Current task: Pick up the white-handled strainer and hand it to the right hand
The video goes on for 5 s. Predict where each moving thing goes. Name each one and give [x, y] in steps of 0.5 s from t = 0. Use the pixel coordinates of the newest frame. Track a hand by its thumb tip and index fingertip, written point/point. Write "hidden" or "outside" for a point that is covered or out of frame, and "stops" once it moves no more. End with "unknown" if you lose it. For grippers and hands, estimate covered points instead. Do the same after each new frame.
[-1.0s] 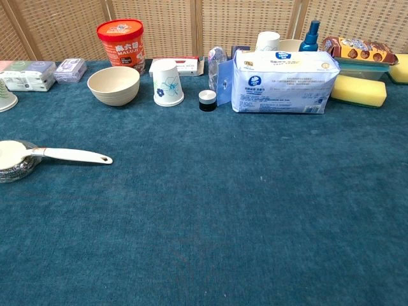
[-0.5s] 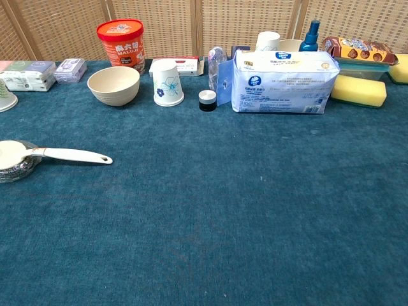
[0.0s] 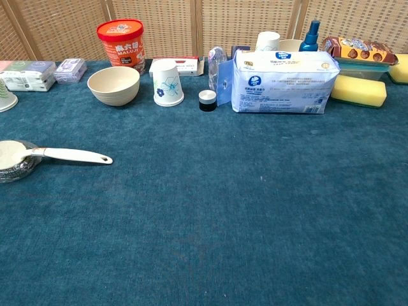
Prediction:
white-handled steel wool strainer: [42, 158] [42, 158] [42, 158] [36, 161] [41, 142] [101, 118] [180, 110] [268, 123] [311, 114] [306, 109] [315, 94]
left robot hand: outside [0, 172]/[31, 117] [0, 178]/[45, 127] [0, 189]/[24, 150] [2, 174]/[31, 132] [62, 150]/[90, 106] [138, 143]/[165, 97] [218, 157]/[240, 107] [258, 143]/[279, 90] [253, 136]/[273, 84] [261, 126]/[278, 73]
right robot hand: outside outside outside outside outside outside [402, 130]/[376, 30] [369, 127]/[336, 27] [371, 120]/[337, 27] [376, 115]/[341, 23] [370, 125]/[332, 34]

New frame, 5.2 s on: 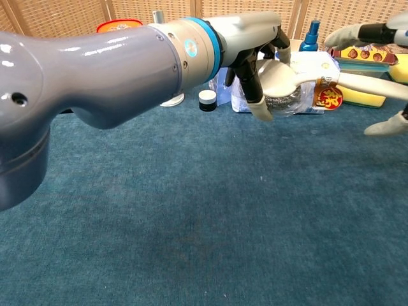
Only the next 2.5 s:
white-handled steel wool strainer: [325, 86] [333, 79] [329, 75] [320, 76] [317, 93] [322, 80]
left robot hand: [270, 120]/[287, 66] [282, 120]/[294, 62] [281, 116]/[293, 57] [271, 112]/[285, 53] [273, 107]/[295, 46] [237, 88]/[266, 12]
right robot hand: [365, 133]/[324, 43] [348, 120]/[324, 66] [351, 95]/[344, 106] [351, 90]/[351, 111] [353, 91]/[350, 110] [360, 82]/[356, 100]

